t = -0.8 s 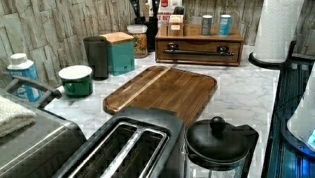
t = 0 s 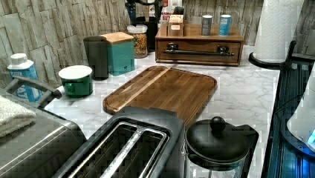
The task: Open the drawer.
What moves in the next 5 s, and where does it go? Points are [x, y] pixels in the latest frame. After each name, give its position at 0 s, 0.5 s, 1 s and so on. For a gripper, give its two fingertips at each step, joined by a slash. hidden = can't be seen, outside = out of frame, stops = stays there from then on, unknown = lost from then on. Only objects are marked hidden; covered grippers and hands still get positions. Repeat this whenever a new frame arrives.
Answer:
robot gripper: [134, 24]/[156, 21] [150, 29]/[165, 25] [166, 34]/[174, 29] [180, 39]/[182, 33] [182, 41]/[184, 35] [189, 46]/[192, 40] [197, 53]/[199, 46] [197, 57]/[200, 49] [196, 61]/[199, 53] [195, 65]/[198, 56] [195, 69]/[197, 60]

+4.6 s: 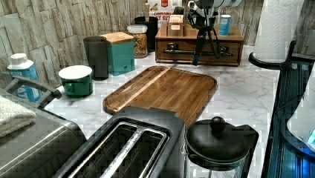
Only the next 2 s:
wooden drawer with black handle: [198, 47] [198, 50] [199, 53] [200, 57] [201, 62]
robot gripper: [194, 65]/[197, 57] [195, 70]/[197, 61] [196, 74]/[197, 66] [197, 80]/[198, 71] [198, 87]/[199, 78]

